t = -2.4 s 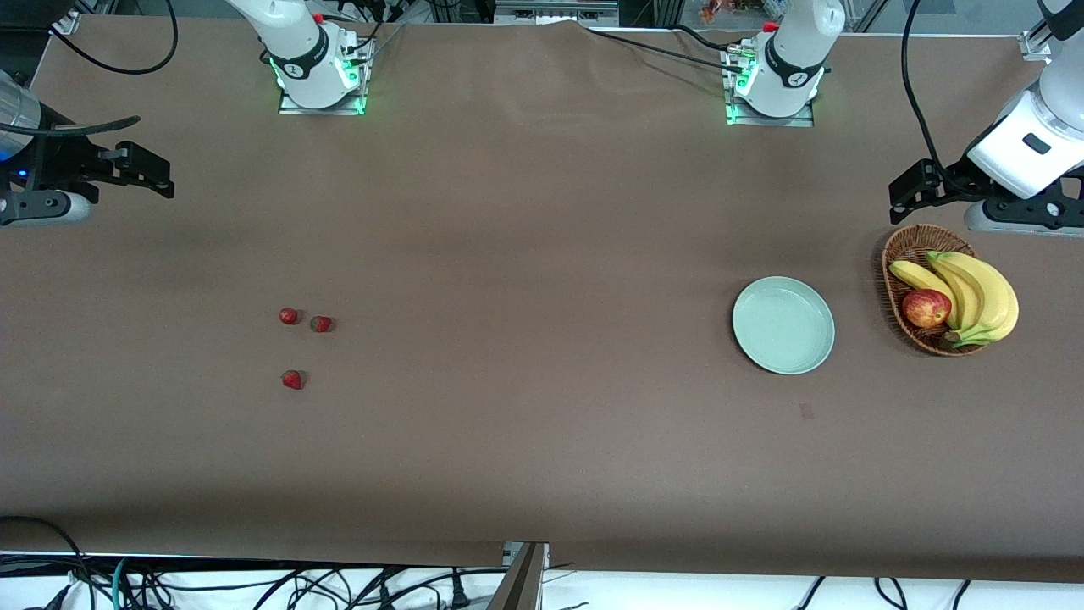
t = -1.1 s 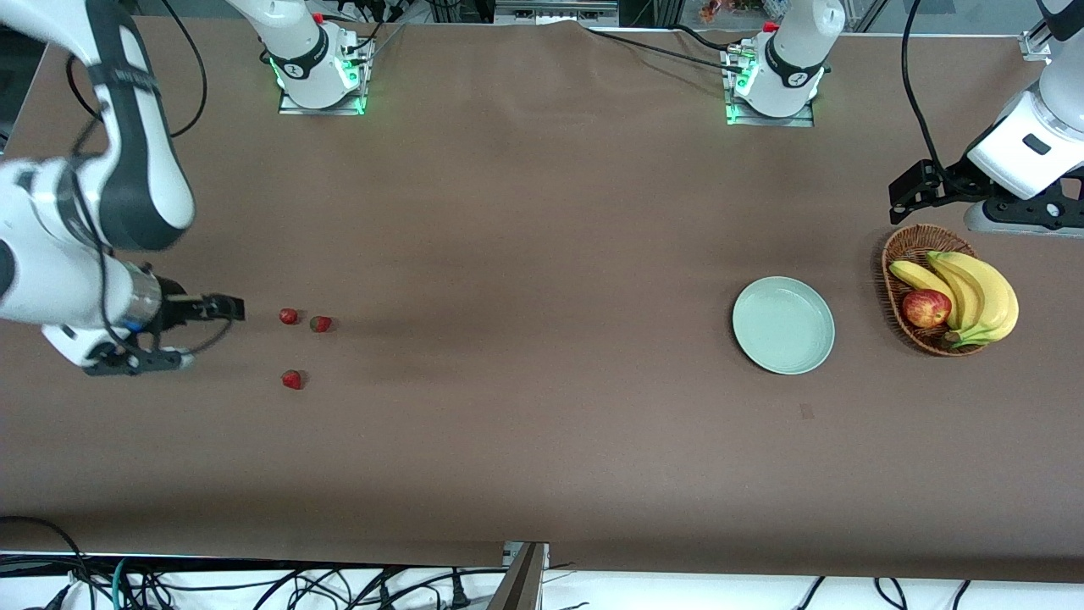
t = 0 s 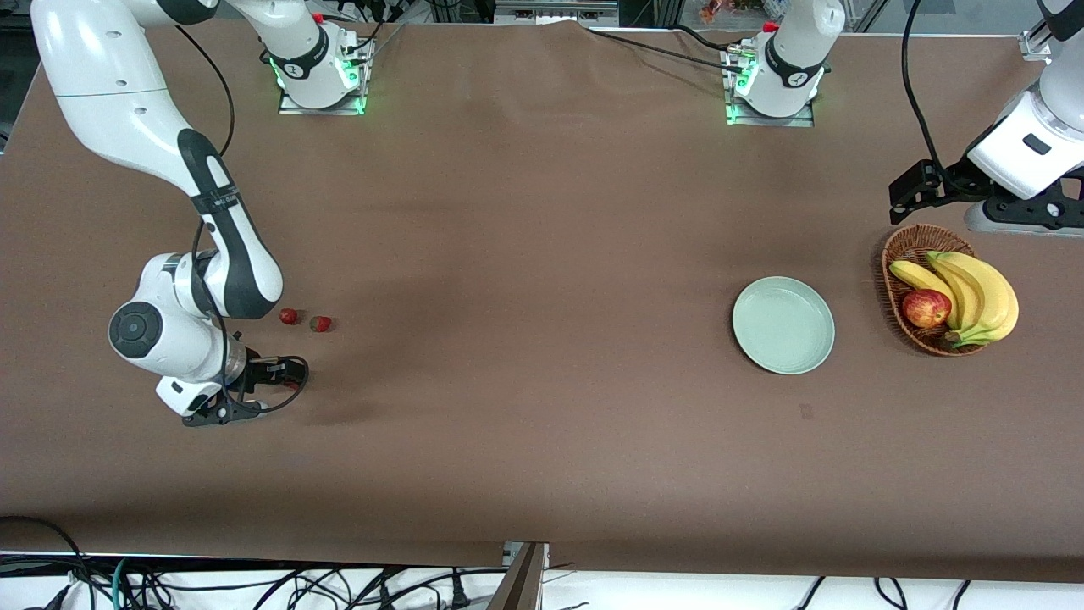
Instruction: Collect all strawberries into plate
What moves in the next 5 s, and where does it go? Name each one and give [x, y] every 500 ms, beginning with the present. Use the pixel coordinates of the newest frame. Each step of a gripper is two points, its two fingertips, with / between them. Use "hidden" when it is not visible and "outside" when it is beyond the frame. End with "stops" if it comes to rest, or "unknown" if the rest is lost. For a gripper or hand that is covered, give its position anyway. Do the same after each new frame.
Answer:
red strawberry: [291, 380] [291, 380] [308, 372] hidden hidden hidden hidden hidden [578, 224] stops
robot's right gripper: [252, 389]/[298, 382] [270, 389]/[299, 384] [294, 383]/[309, 381] [407, 334]/[422, 337] [540, 275]/[555, 279] [597, 258]/[611, 262] [566, 277]/[607, 288] [418, 321]/[466, 320] [315, 344]/[363, 337] [302, 337]/[348, 330] [300, 333]/[345, 326]

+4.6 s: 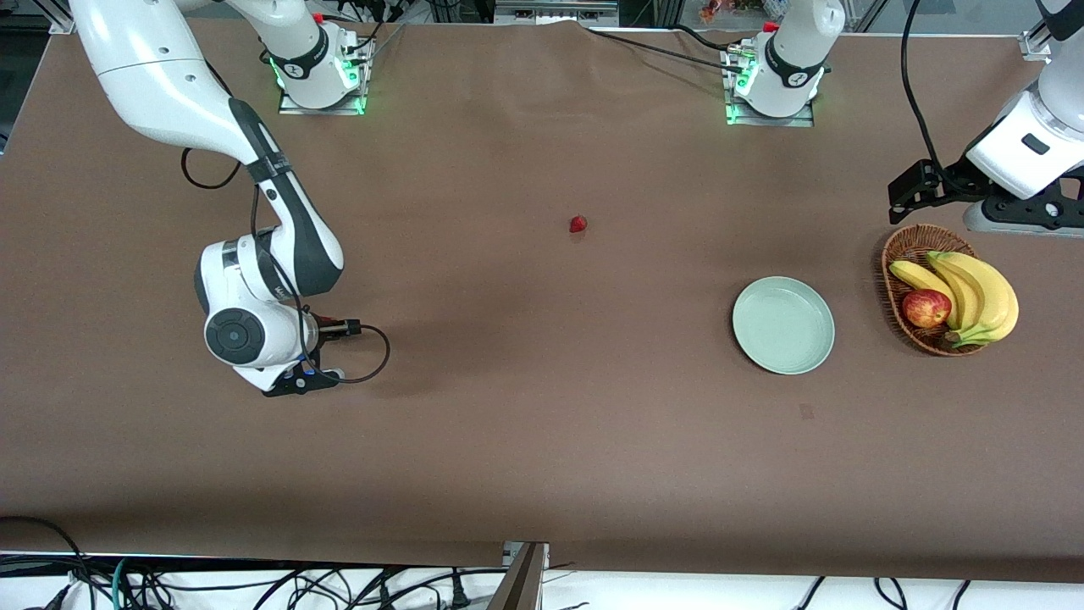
robot's left gripper: [893, 219]/[963, 224] [892, 219]/[963, 224] [892, 219]/[963, 224] [892, 219]/[963, 224] [892, 219]/[963, 224] [892, 219]/[963, 224] [892, 219]/[962, 224] [892, 219]/[962, 224] [890, 220]/[960, 225] [857, 259]/[920, 264] [825, 282]/[883, 289]
robot's right gripper: [301, 337]/[348, 330] [300, 332]/[345, 326] [305, 331]/[349, 324] [314, 329]/[341, 325] [318, 329]/[333, 327] [341, 330]/[356, 328] [415, 313]/[431, 313] [506, 293]/[522, 295] [576, 291]/[591, 291] [589, 284]/[606, 285] [542, 310]/[585, 312]

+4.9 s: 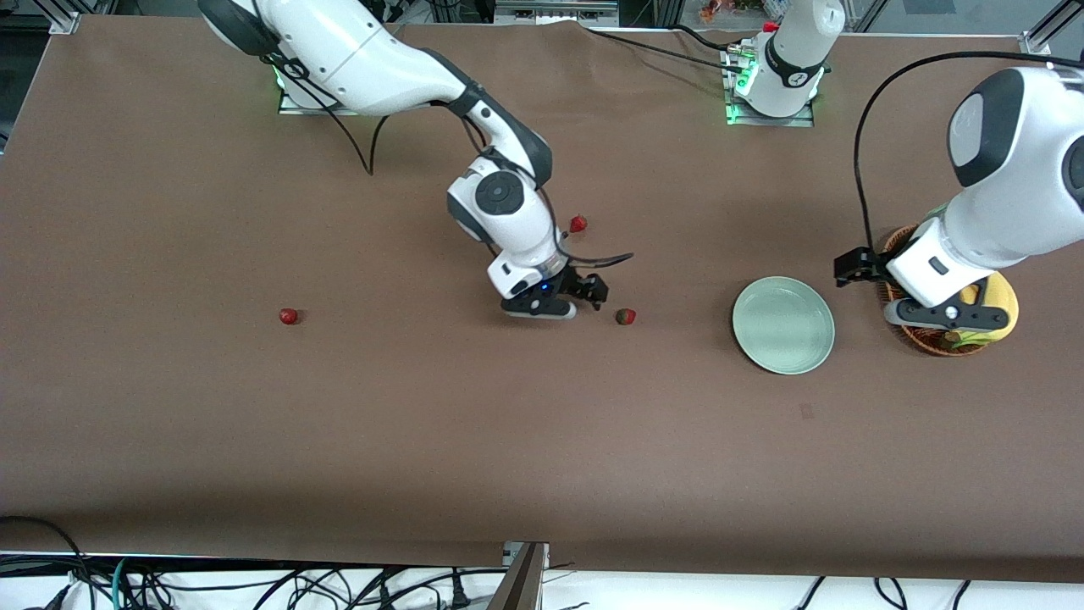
red strawberry: [625, 317] hidden hidden hidden hidden hidden hidden hidden [767, 348] stops
red strawberry: [288, 317] [288, 317] hidden [288, 317] [288, 317] [288, 317] [288, 317] [288, 317] [289, 319] [298, 329] [321, 334]
robot's left gripper: [840, 281]/[899, 287] [693, 310]/[744, 315] [624, 330]/[670, 334] [632, 334]/[676, 328] [639, 329]/[669, 321] [651, 329]/[666, 325] [758, 325]/[775, 324] [758, 321]/[782, 324] [667, 266]/[715, 272] [567, 217]/[609, 224] [561, 220]/[596, 227]
robot's right gripper: [556, 304]/[597, 307] [442, 335]/[491, 332] [333, 349]/[381, 341] [258, 353]/[307, 343] [247, 338]/[294, 330] [256, 321]/[302, 313] [259, 318]/[303, 311] [276, 319]/[292, 316] [276, 321]/[291, 318] [282, 333]/[298, 330] [317, 336]/[333, 333]

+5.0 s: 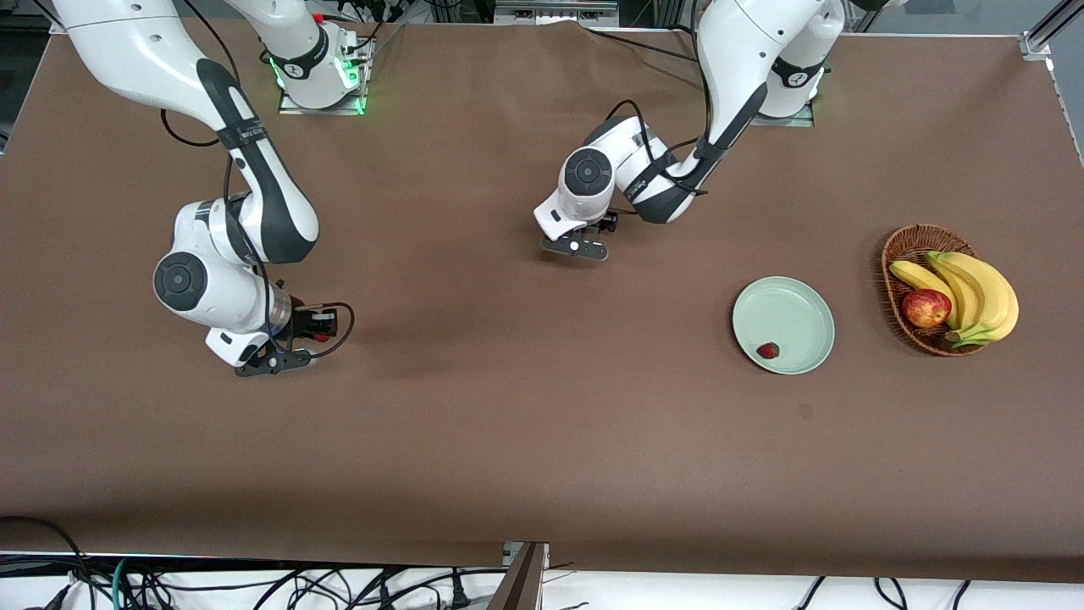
red strawberry: [320, 334] [376, 329] [434, 315] [548, 304] [604, 306] [637, 310] [637, 310] hidden hidden hidden hidden
robot's left gripper: [560, 219]/[597, 226] [578, 228]/[592, 230] [697, 288]/[713, 291] [782, 317]/[798, 321] [767, 310]/[802, 321] [722, 293]/[768, 306] [658, 294]/[704, 297] [615, 300]/[659, 302] [624, 304]/[659, 308] [649, 316]/[664, 317] [766, 323]/[782, 327]
robot's right gripper: [316, 336]/[332, 333] [368, 329]/[384, 329] [430, 313]/[445, 317] [551, 302]/[566, 306] [608, 296]/[625, 299] [574, 309]/[616, 314] [425, 341]/[473, 339] [299, 339]/[350, 331] [181, 262]/[243, 257] [109, 184]/[181, 180] [110, 170]/[180, 167]

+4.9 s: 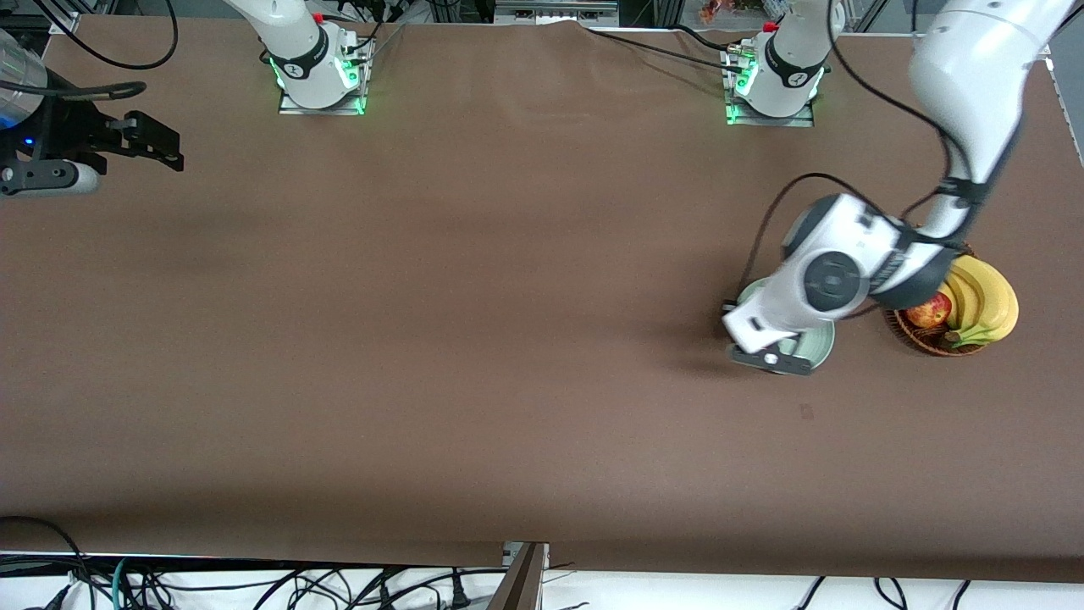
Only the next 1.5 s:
robot's left gripper: [743, 322]/[759, 325] [789, 317]/[814, 326] [800, 308]/[850, 325] [865, 258]/[933, 271]

